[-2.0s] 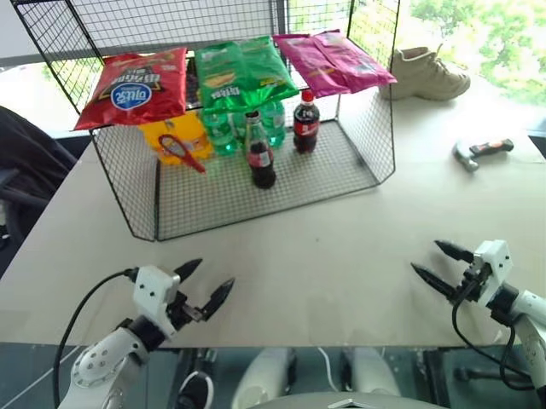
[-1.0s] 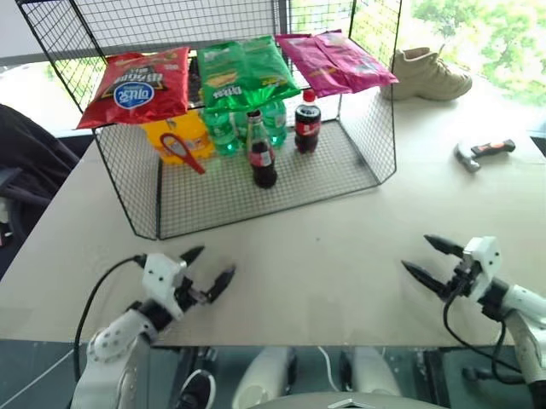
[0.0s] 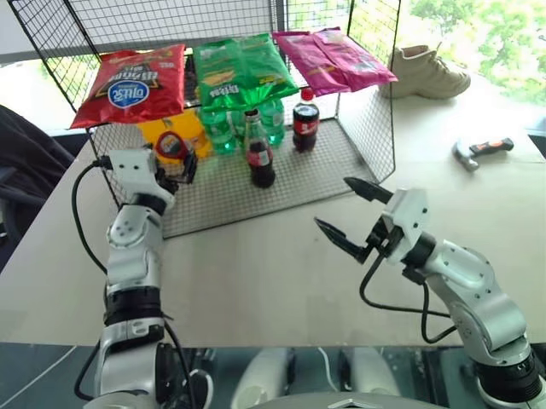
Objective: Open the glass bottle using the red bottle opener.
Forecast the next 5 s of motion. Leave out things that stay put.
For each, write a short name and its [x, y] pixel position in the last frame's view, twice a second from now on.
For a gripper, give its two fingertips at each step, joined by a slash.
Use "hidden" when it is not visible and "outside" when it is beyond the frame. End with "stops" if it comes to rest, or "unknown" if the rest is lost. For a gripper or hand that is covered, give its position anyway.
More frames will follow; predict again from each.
red bottle opener: [175, 149] [174, 150] [172, 151] [209, 154] [288, 193] [301, 222] [306, 228] [327, 243] [361, 192] [356, 180] [359, 162]
left gripper: [150, 144]/[193, 148] [159, 140]/[188, 143] [165, 141]/[176, 141] [206, 142]/[212, 143] [293, 181]/[298, 182] [309, 210]/[314, 213] [317, 216]/[322, 220] [302, 203]/[311, 222] [259, 156]/[288, 177] [228, 141]/[266, 151] [244, 144]/[276, 153]
right gripper: [314, 218]/[344, 178] [314, 221]/[345, 182] [315, 226]/[346, 187] [315, 227]/[345, 188] [299, 246]/[319, 216] [288, 276]/[299, 244] [302, 258]/[305, 251] [321, 270]/[324, 264] [351, 211]/[356, 208] [348, 197]/[355, 194] [352, 176]/[362, 173]

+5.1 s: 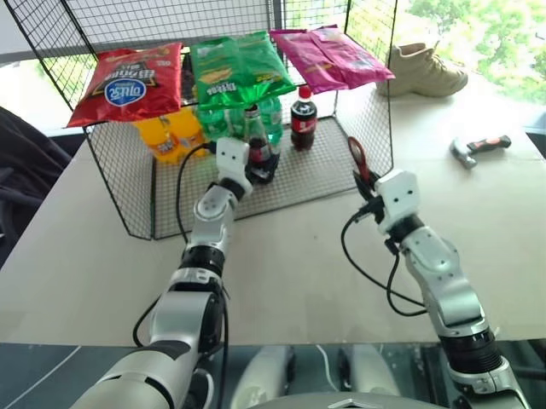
red bottle opener: [359, 158] [367, 155] [375, 151] [374, 152] [373, 153] [373, 155] [370, 156] [356, 161] [327, 177] [317, 180] [313, 179]
glass cola bottle: [258, 150] [276, 166] [292, 184] [299, 195] [306, 207] stops
metal bottle cap: [251, 108] [272, 125] [291, 145] [299, 159] [307, 173] [309, 176] [309, 176] [308, 177] [306, 178] [303, 178] [300, 177]
left gripper: [247, 145]/[278, 153] [270, 157]/[294, 172] [289, 168]/[310, 191] [295, 172]/[318, 198] [301, 176]/[326, 206] [312, 173]/[335, 207] [323, 178]/[338, 209] [322, 183]/[335, 206] [318, 183]/[335, 206] [316, 183]/[333, 206] [313, 182]/[331, 205]
right gripper: [353, 171]/[363, 169] [361, 166]/[372, 164] [369, 163]/[379, 161] [367, 164]/[378, 161] [366, 165]/[377, 162] [366, 166]/[377, 163] [364, 167]/[375, 164] [354, 169]/[363, 165] [336, 177]/[340, 169] [327, 175]/[330, 167] [321, 172]/[324, 165]

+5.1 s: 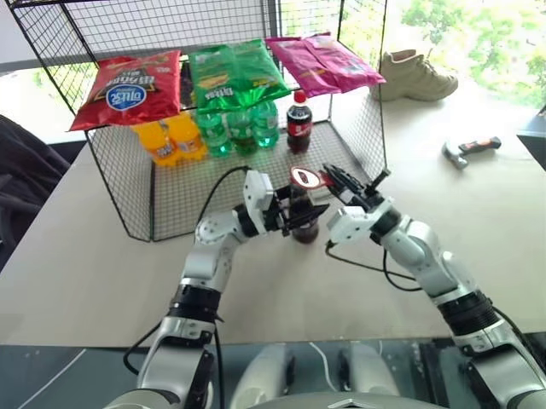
red bottle opener: [312, 179] [316, 175] [316, 173] [316, 170] [320, 166] [322, 163] [325, 156] [331, 152] [337, 164] [348, 173] [361, 191]
metal bottle cap: [299, 177] [304, 176] [305, 174] [306, 173] [311, 171] [311, 174] [308, 181] hidden hidden hidden hidden
left gripper: [312, 182]/[330, 204] [315, 181]/[332, 204] [316, 181]/[333, 203] [317, 180]/[334, 202] [317, 178]/[336, 201] [318, 178]/[337, 201] [320, 179]/[337, 202] [322, 180]/[338, 206] [320, 179]/[339, 213] [308, 187]/[329, 222] [283, 204]/[305, 235]
right gripper: [320, 171]/[323, 164] [323, 164]/[326, 157] [323, 160]/[325, 153] [324, 155]/[326, 148] [327, 148]/[329, 141] [330, 143]/[332, 136] [333, 137]/[335, 130] [335, 141]/[340, 134] [333, 169]/[340, 165] [341, 187]/[353, 181] [356, 211]/[377, 198]

